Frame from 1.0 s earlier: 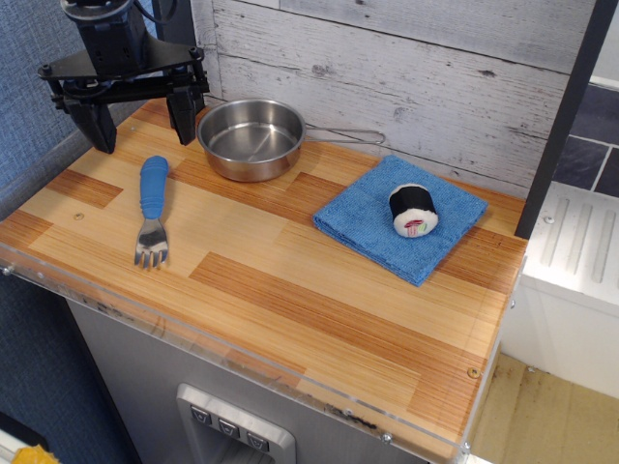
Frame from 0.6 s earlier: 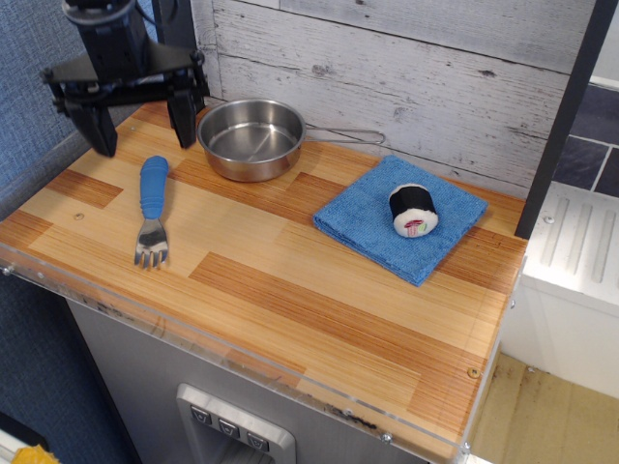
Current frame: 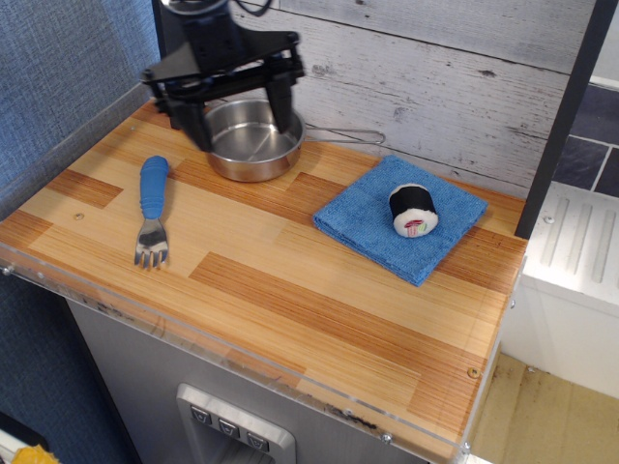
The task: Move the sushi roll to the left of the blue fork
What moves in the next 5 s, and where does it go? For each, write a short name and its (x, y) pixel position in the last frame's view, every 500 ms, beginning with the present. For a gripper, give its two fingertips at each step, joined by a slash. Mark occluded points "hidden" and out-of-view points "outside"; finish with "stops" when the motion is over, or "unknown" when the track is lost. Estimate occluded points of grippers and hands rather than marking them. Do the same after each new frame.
sushi roll: (413, 210) (413, 210) (413, 210) (414, 211) (415, 211) (410, 199) (397, 130) (267, 55) (120, 74) (65, 143) (51, 190)
black robot gripper: (206, 149)/(283, 130) (276, 171)/(350, 153) (345, 188)/(420, 177) (387, 213)/(458, 204) (391, 217)/(440, 212) (387, 204)/(434, 199) (371, 131)/(422, 126) (241, 61)/(290, 52) (97, 78)/(145, 72) (44, 149)/(90, 146) (30, 196)/(76, 195)

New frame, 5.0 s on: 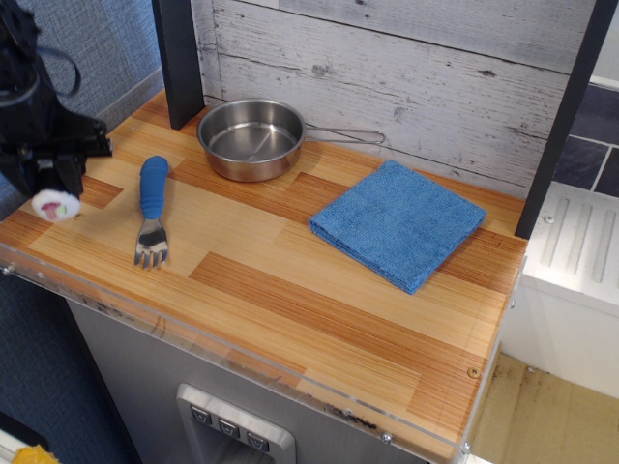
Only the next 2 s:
sushi roll: (51, 190) (62, 203) (72, 210) stops
black robot gripper: (30, 196)/(76, 195) (37, 207)/(92, 205) (44, 211)/(113, 208) (53, 178)/(127, 173) (72, 123)/(148, 116)

